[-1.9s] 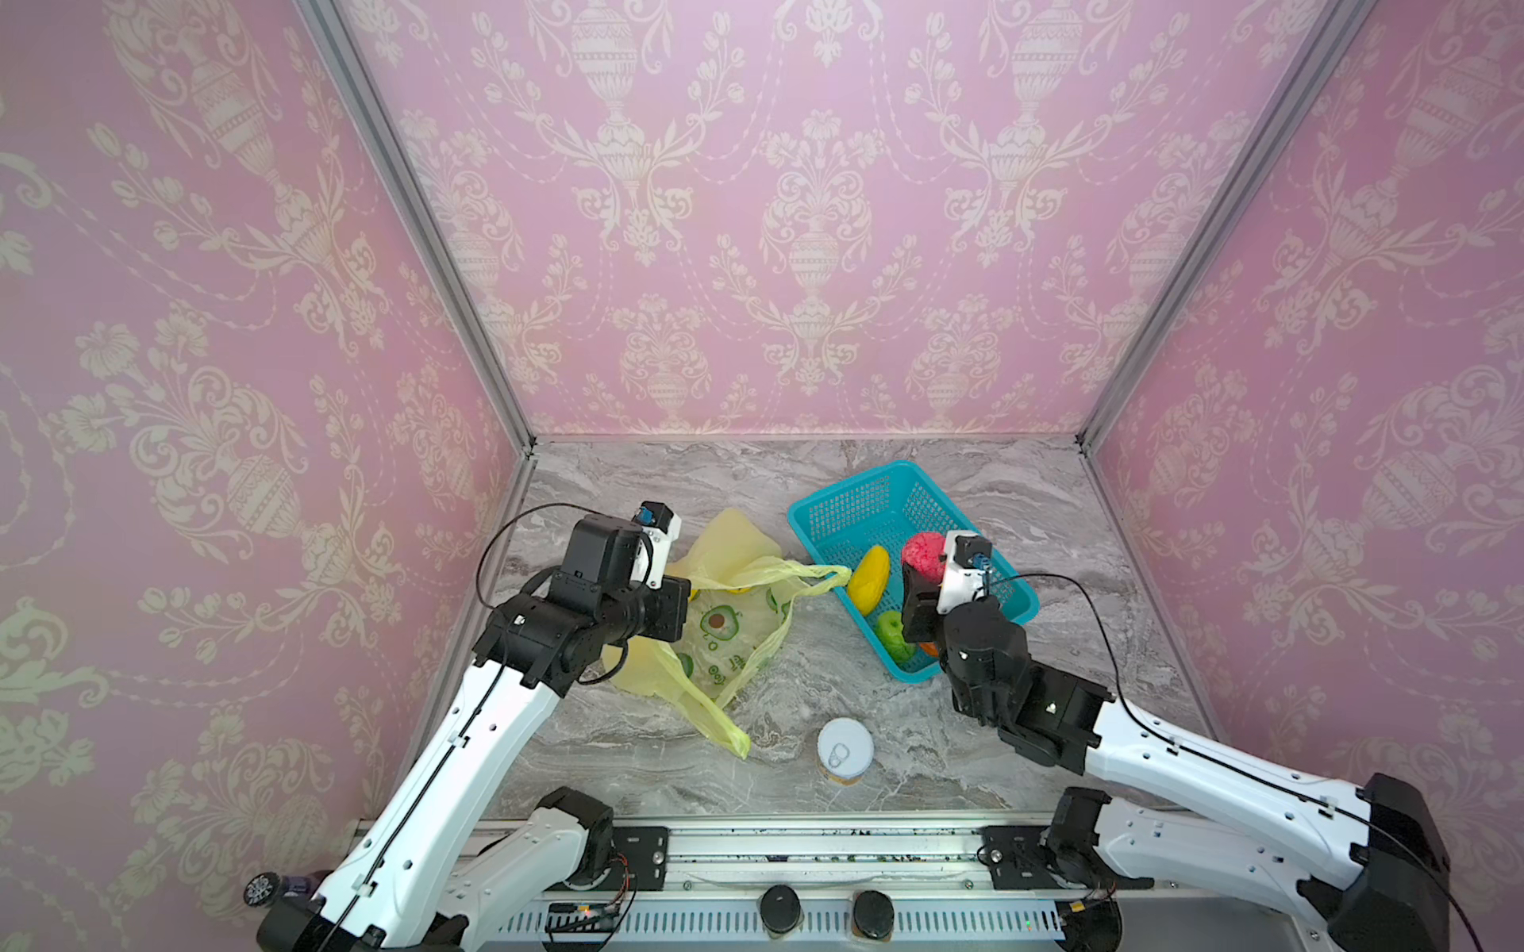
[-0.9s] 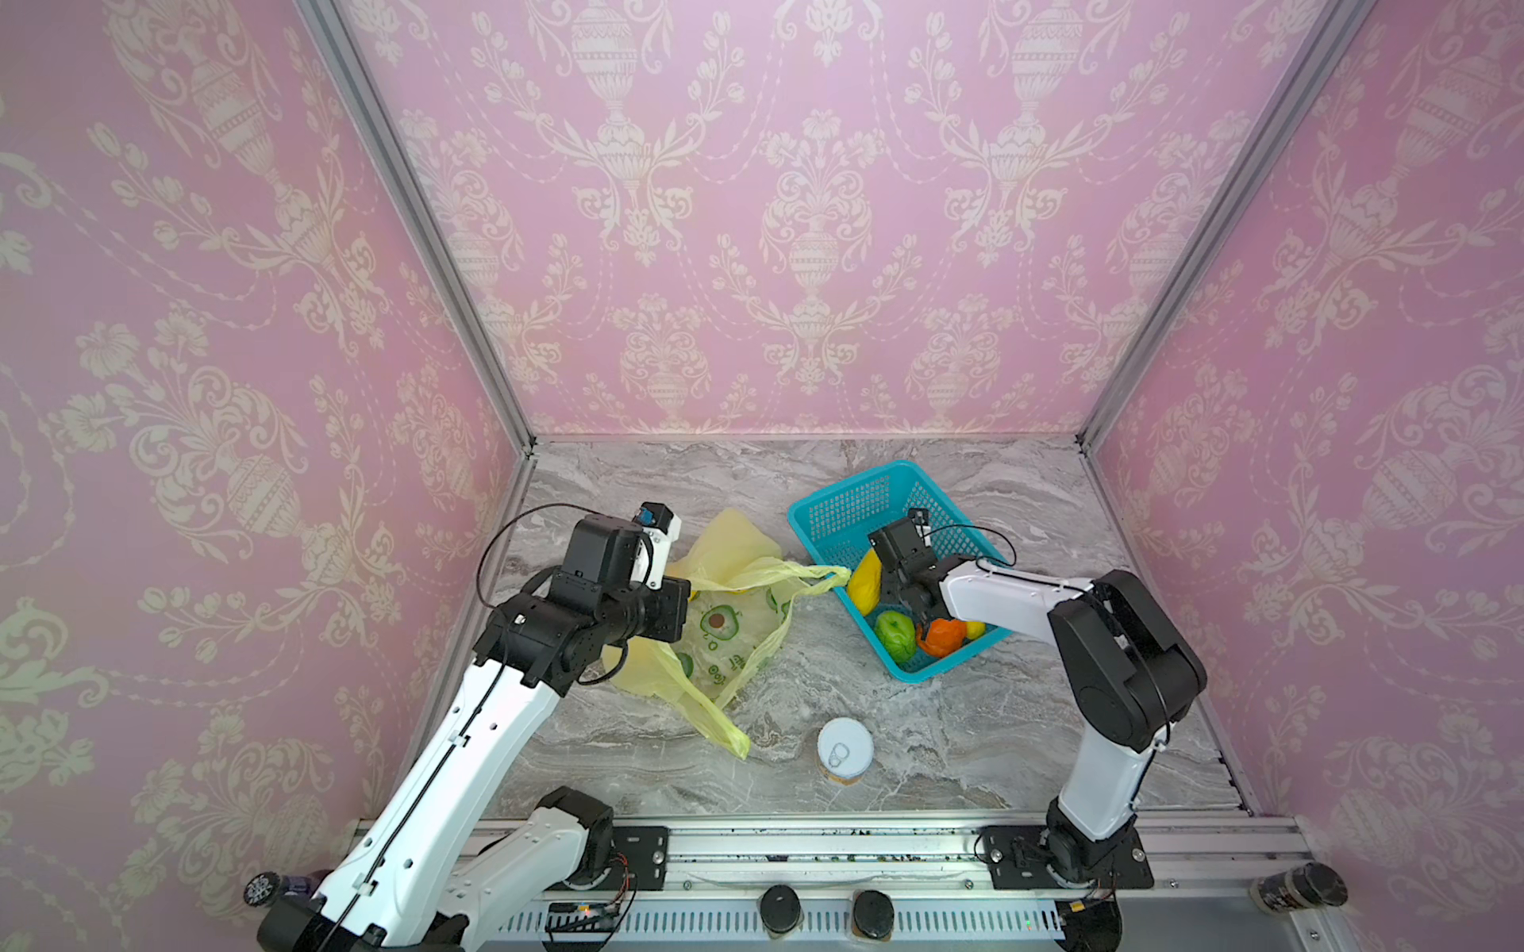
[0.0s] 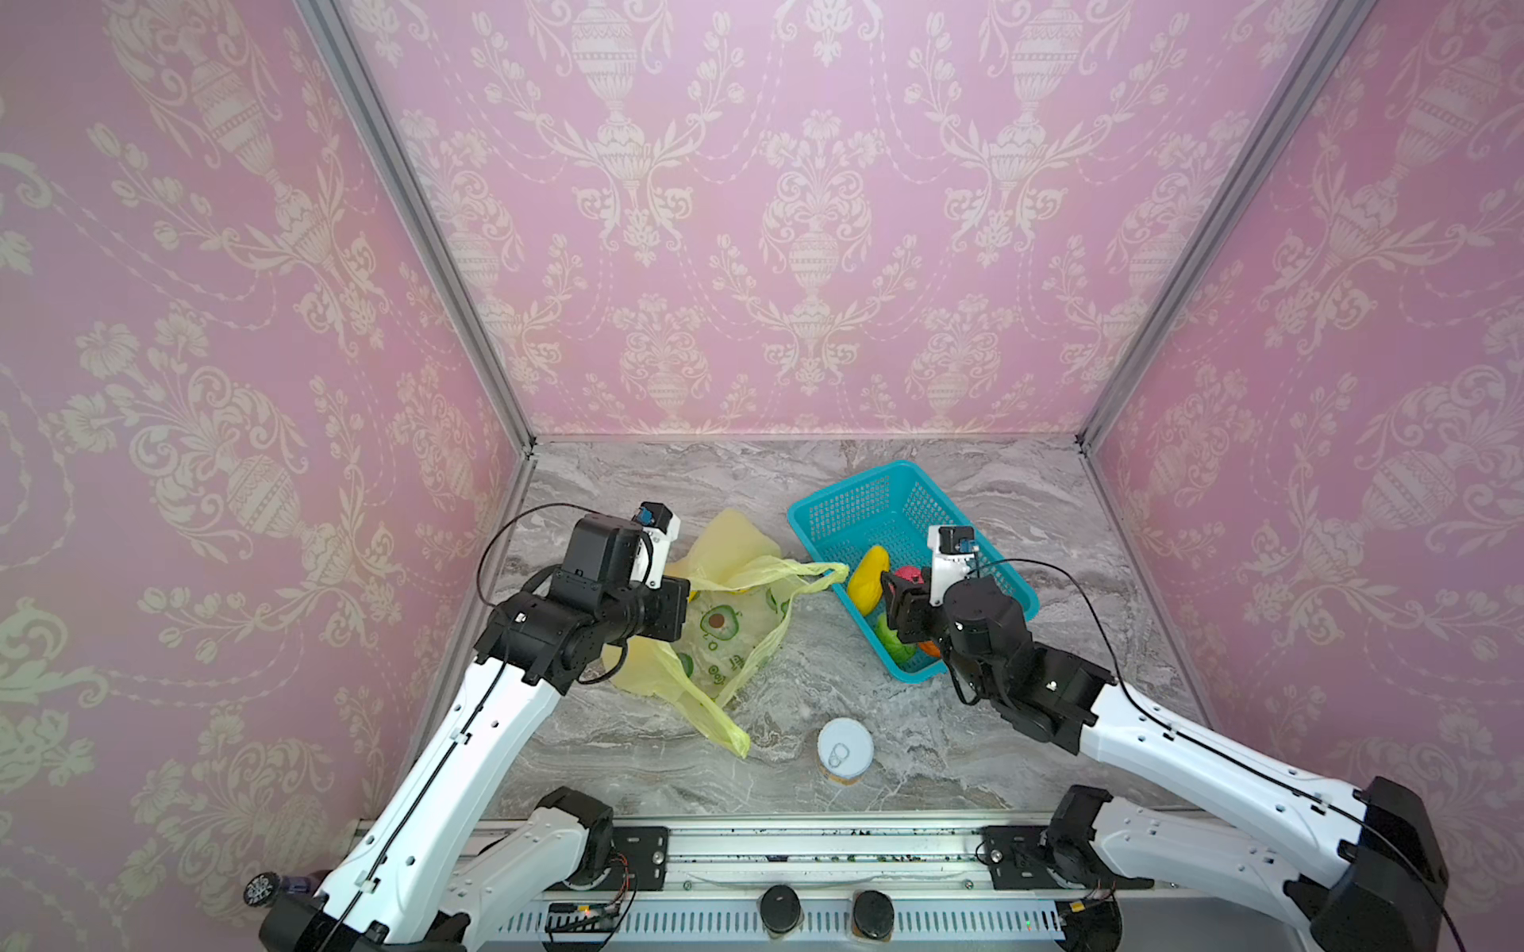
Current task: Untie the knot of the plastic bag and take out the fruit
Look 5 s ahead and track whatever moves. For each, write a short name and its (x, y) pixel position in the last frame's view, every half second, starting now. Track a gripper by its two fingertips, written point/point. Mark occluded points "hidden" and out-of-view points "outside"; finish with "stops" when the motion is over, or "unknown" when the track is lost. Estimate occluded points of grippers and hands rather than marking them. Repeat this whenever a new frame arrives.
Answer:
robot's left gripper: (683, 595)/(685, 595) (683, 595)/(685, 595) (682, 595)/(684, 595) (700, 601)/(702, 601) (711, 604)/(713, 604) (711, 603)/(712, 604) (719, 608)/(720, 609) (719, 607)/(721, 608) (722, 606)/(723, 607) (721, 607)/(722, 608) (701, 603)/(703, 603)
robot's right gripper: (882, 575)/(920, 571) (772, 648)/(788, 633) (723, 652)/(728, 647) (695, 624)/(700, 619) (732, 598)/(753, 586) (749, 592)/(784, 575) (778, 579)/(792, 572) (751, 598)/(785, 585) (718, 591)/(773, 590) (726, 591)/(746, 592) (747, 610)/(762, 609)

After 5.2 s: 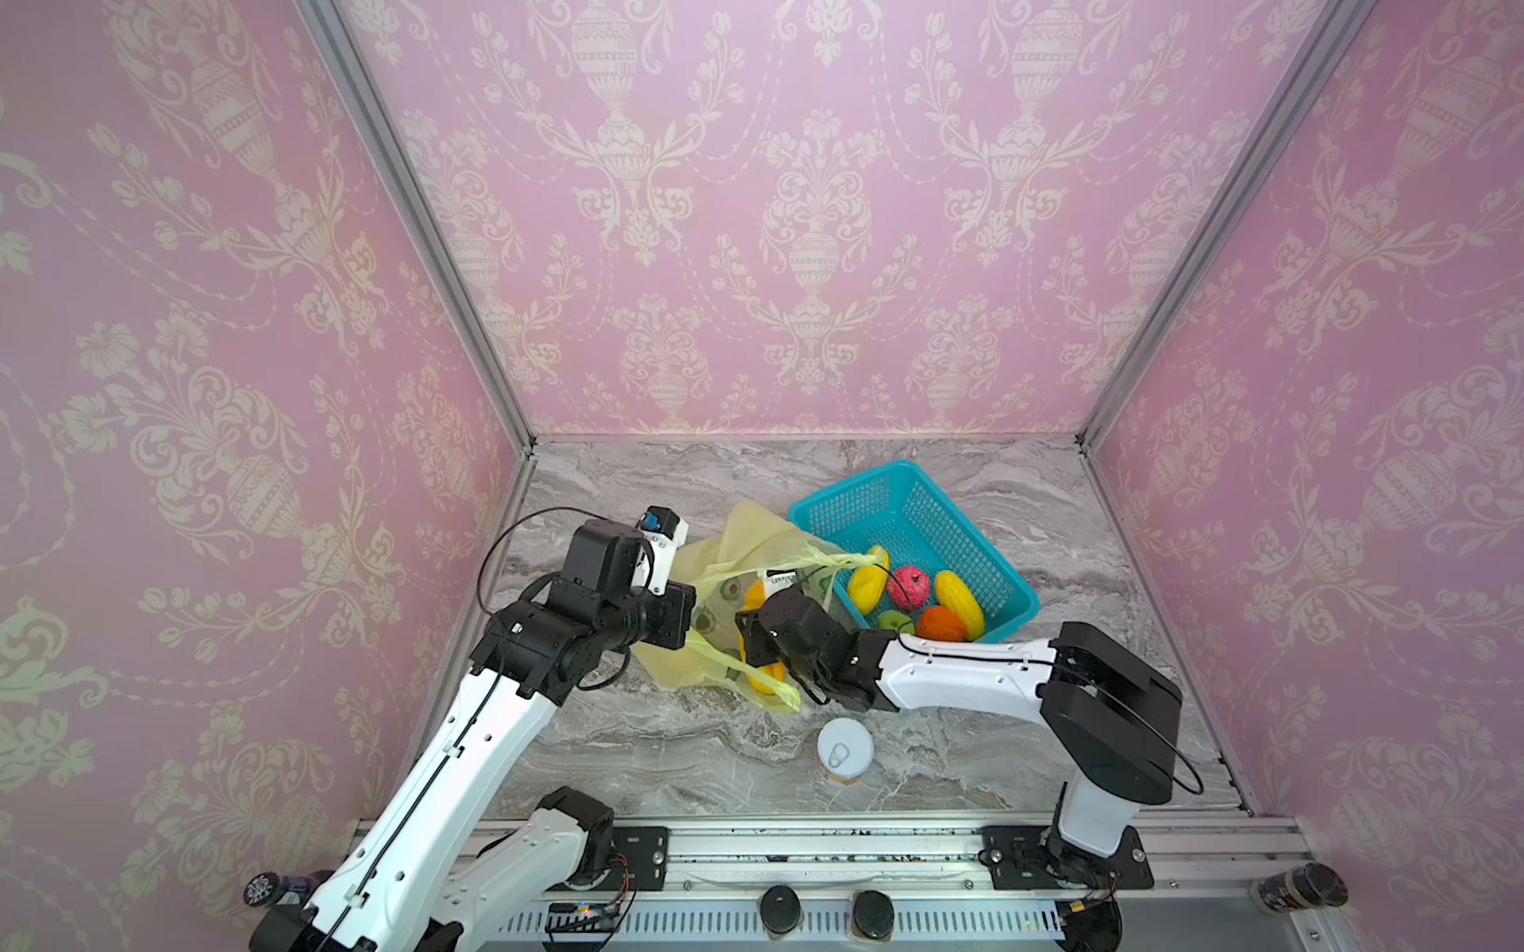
pink-red apple: (907, 585) hidden hidden (907, 585) (905, 581) (893, 560) (887, 551) stops
long orange-yellow fruit: (767, 664) (822, 649) (872, 637) (914, 631) (923, 618) (920, 605) (914, 593) (910, 580) stops
robot's right gripper: (737, 618)/(753, 614) (751, 636)/(766, 625) (906, 566)/(925, 564) (935, 576)/(953, 579) (919, 572)/(936, 575) (911, 567)/(943, 575) (915, 557)/(966, 570) (859, 605)/(887, 592) (760, 639)/(778, 623) (712, 659)/(736, 637) (679, 683)/(722, 650)

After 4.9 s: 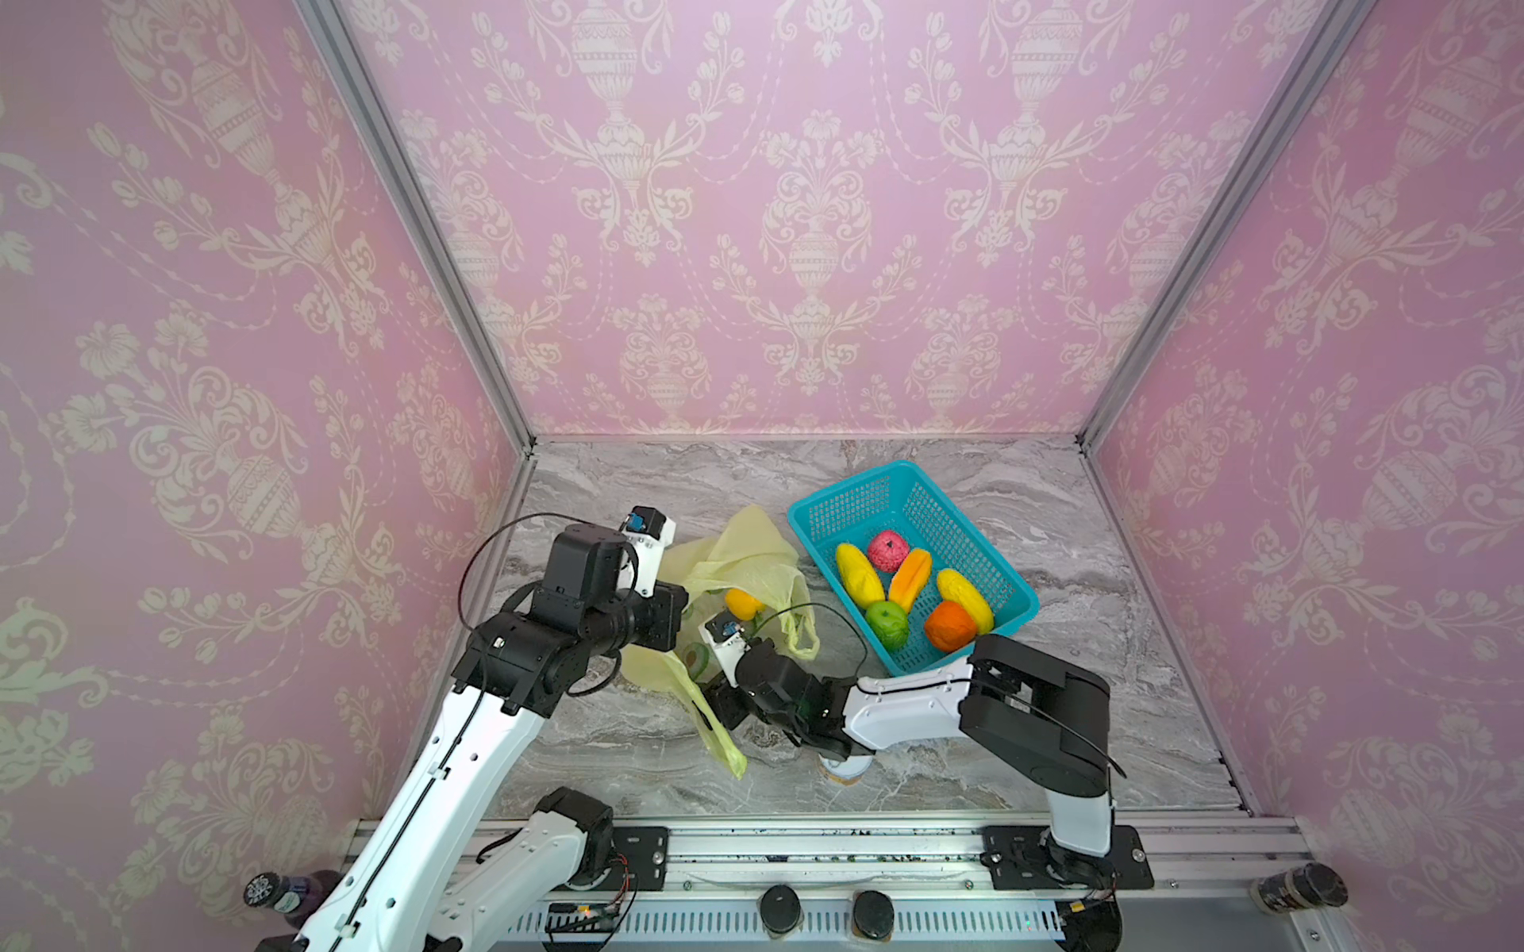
round yellow lemon: hidden hidden hidden hidden hidden hidden hidden hidden hidden (706, 649) (767, 628)
yellow-orange peach: (743, 605) hidden hidden hidden hidden hidden hidden hidden hidden (707, 607) (707, 607)
robot's left gripper: (685, 598)/(687, 598) (708, 601)/(710, 601) (722, 611)/(724, 612) (721, 610)/(722, 611) (724, 612)/(726, 613) (726, 614)/(727, 615) (703, 604)/(705, 605) (730, 615)/(732, 616) (711, 607)/(712, 608) (671, 595)/(673, 596) (671, 595)/(672, 596)
robot's right gripper: (684, 685)/(723, 651) (658, 669)/(701, 637) (631, 654)/(672, 628) (647, 633)/(693, 615) (626, 635)/(676, 611) (642, 628)/(666, 615) (658, 638)/(690, 616) (622, 614)/(674, 590) (660, 620)/(686, 608) (677, 664)/(703, 641) (773, 598)/(807, 581)

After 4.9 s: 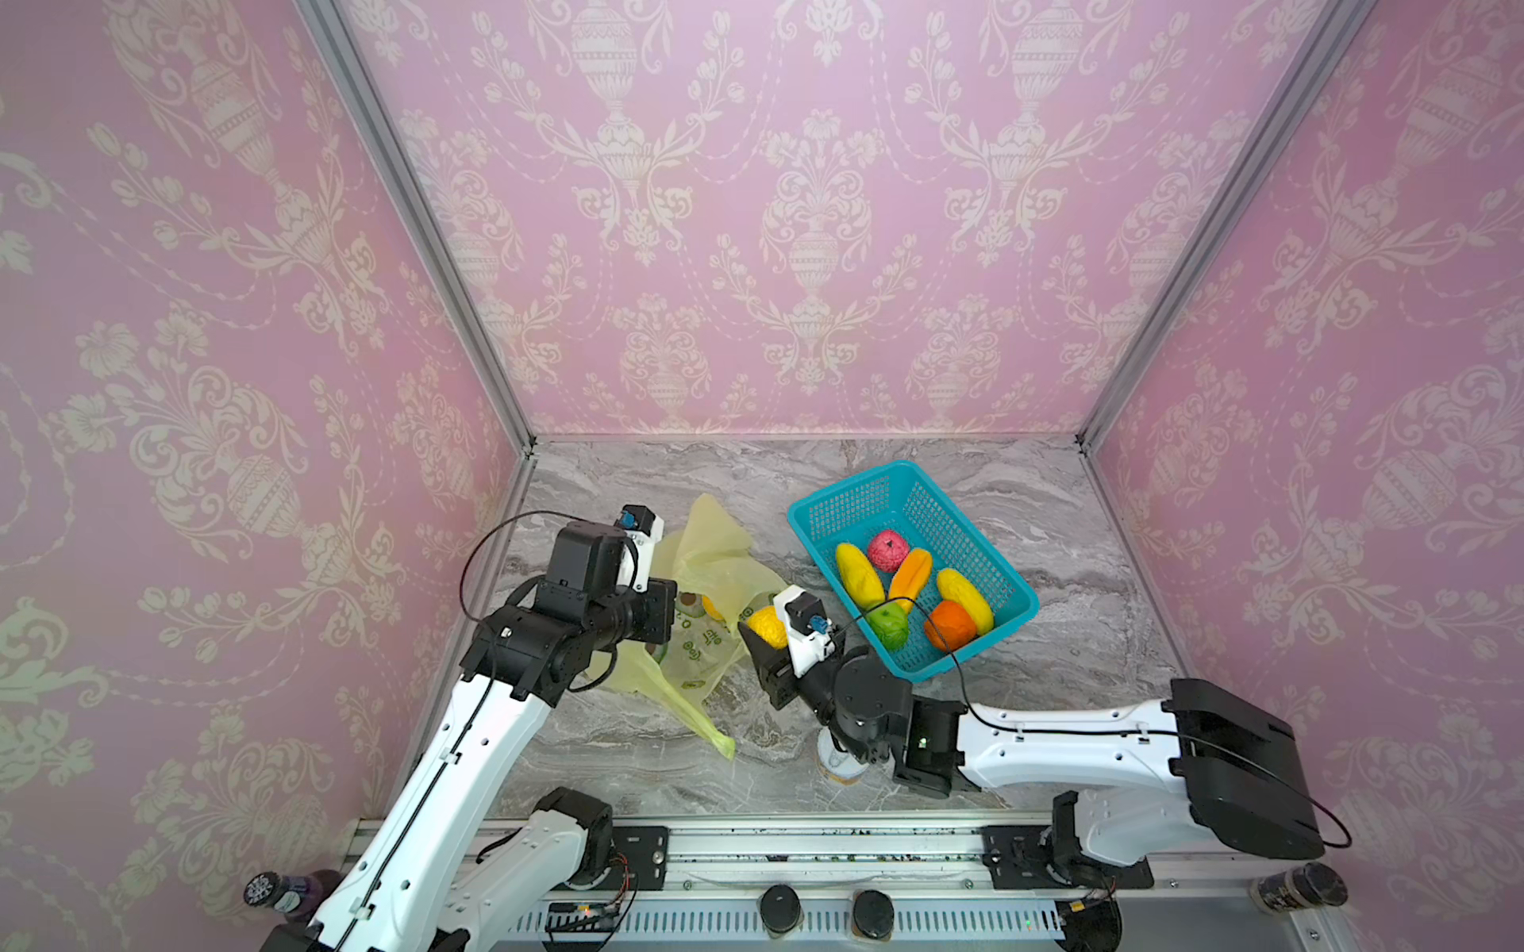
round yellow lemon: (767, 628) hidden hidden hidden (919, 650) stops
yellow-orange peach: (707, 607) (707, 607) (707, 607) (707, 607) (707, 607) (707, 607) (707, 607) (718, 604) (741, 585) (741, 596) (746, 600)
robot's left gripper: (671, 595)/(672, 596) (671, 595)/(672, 596) (671, 595)/(672, 596) (670, 595)/(672, 596) (671, 595)/(672, 596) (672, 596)/(674, 597) (676, 596)/(677, 597) (696, 603)/(698, 603) (706, 604)/(707, 604) stops
robot's right gripper: (741, 623)/(773, 602) (883, 541)/(915, 544) (901, 598)/(932, 602) (905, 589)/(967, 601) (823, 632)/(852, 617) (711, 655)/(721, 646) (690, 662)/(694, 658) (688, 624)/(710, 609) (708, 605)/(746, 585) (717, 598)/(762, 580) (729, 595)/(763, 585)

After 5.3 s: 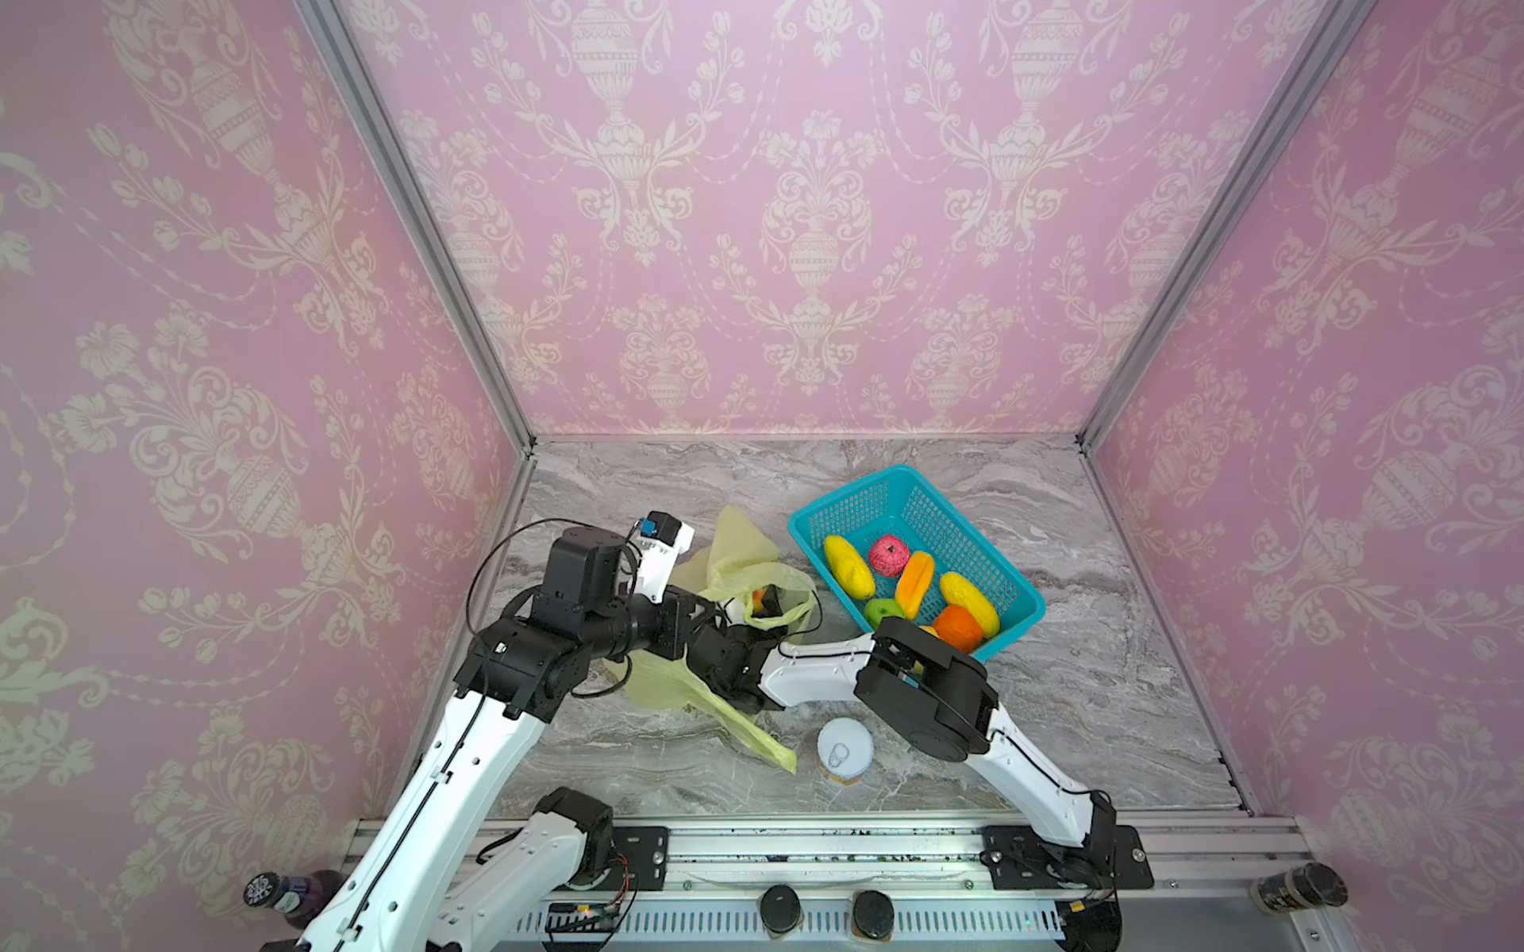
yellow plastic bag: (710, 624) (717, 628) (707, 627) (702, 626) (702, 626) (702, 626) (701, 622) (694, 602) (686, 570) (672, 545) (657, 531)
yellow-orange peach: (755, 600) (745, 614) hidden (879, 559) hidden hidden hidden (900, 528) stops
robot's left gripper: (712, 608)/(714, 608) (696, 604)/(697, 605) (671, 600)/(672, 600) (668, 599)/(670, 600) (668, 599)/(670, 600) (668, 600)/(670, 600) (666, 600)/(668, 600) (658, 577)/(660, 577) (658, 486)/(660, 486) (639, 527)/(667, 515) (613, 494)/(674, 469)
robot's right gripper: (734, 597)/(773, 587) (735, 614)/(761, 603) (711, 655)/(739, 635) (777, 611)/(811, 595) (890, 548)/(922, 548) (888, 527)/(917, 529) (890, 529)/(932, 532) (905, 501)/(965, 511) (977, 499)/(1048, 518) (1028, 524)/(1105, 541) (1051, 562)/(1124, 587)

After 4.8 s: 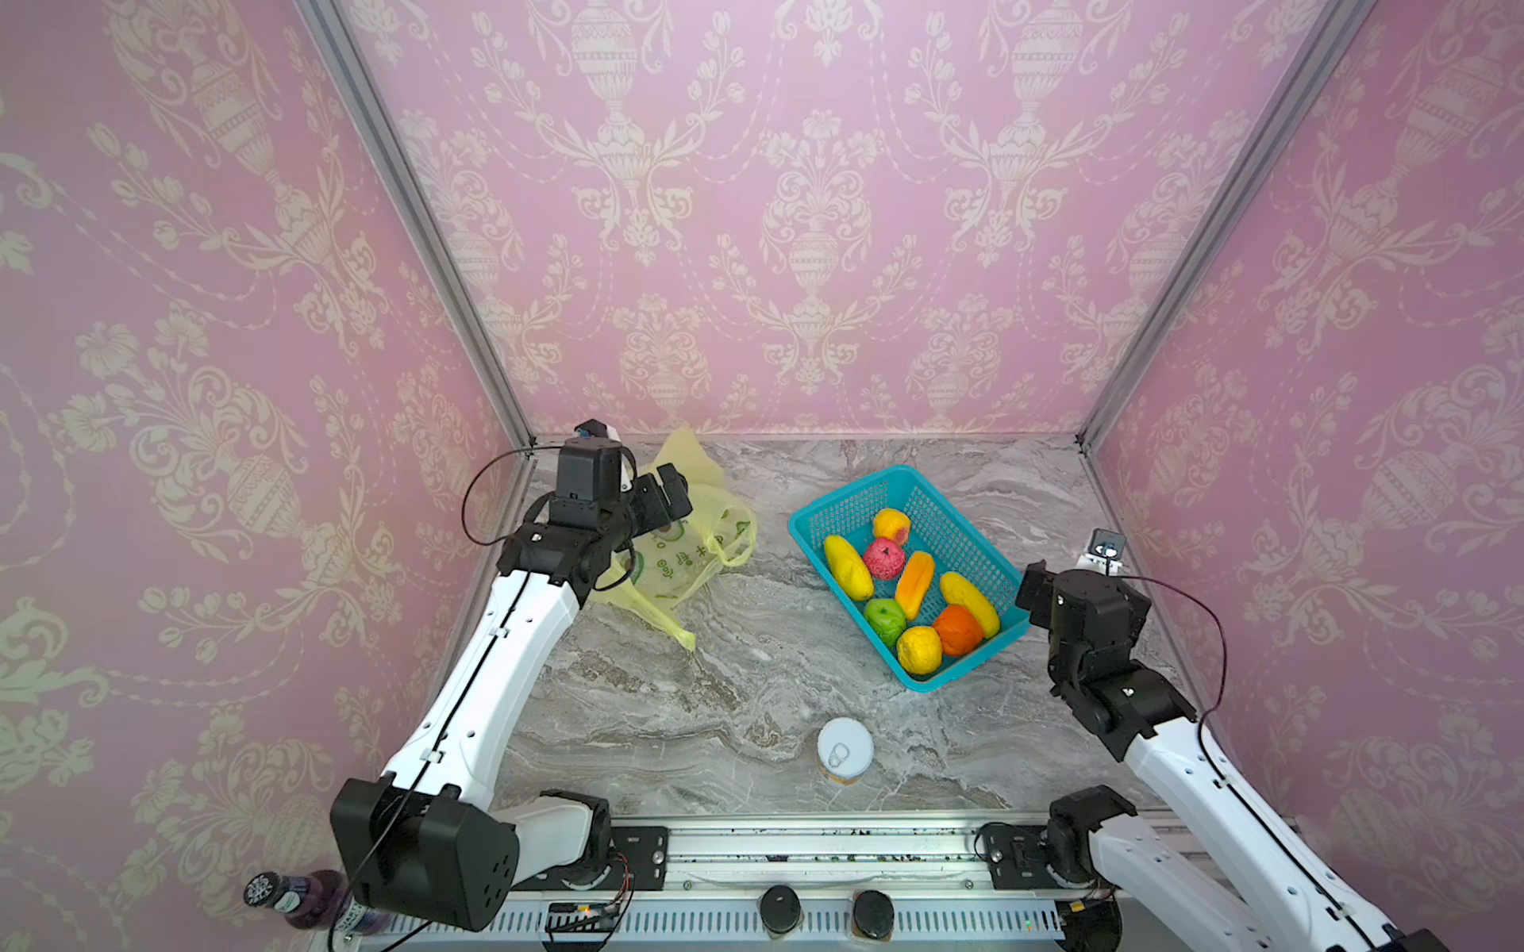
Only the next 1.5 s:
teal plastic basket: (914, 576) (910, 574) (895, 566) (860, 552)
pink-red apple: (883, 559) (880, 558) (867, 552) (833, 543)
long orange-yellow fruit: (914, 583) (911, 581) (898, 574) (864, 562)
round yellow lemon: (919, 650) (918, 647) (912, 638) (888, 621)
yellow-orange peach: (891, 526) (887, 524) (874, 519) (829, 509)
yellow mango: (848, 566) (844, 566) (831, 564) (800, 559)
robot's left gripper: (625, 506)/(683, 482) (519, 568)/(589, 532) (512, 655)/(575, 619) (544, 601)/(603, 582)
robot's right gripper: (1042, 564)/(1117, 585) (1086, 585)/(1153, 623) (1034, 588)/(1095, 613) (986, 563)/(1044, 573)

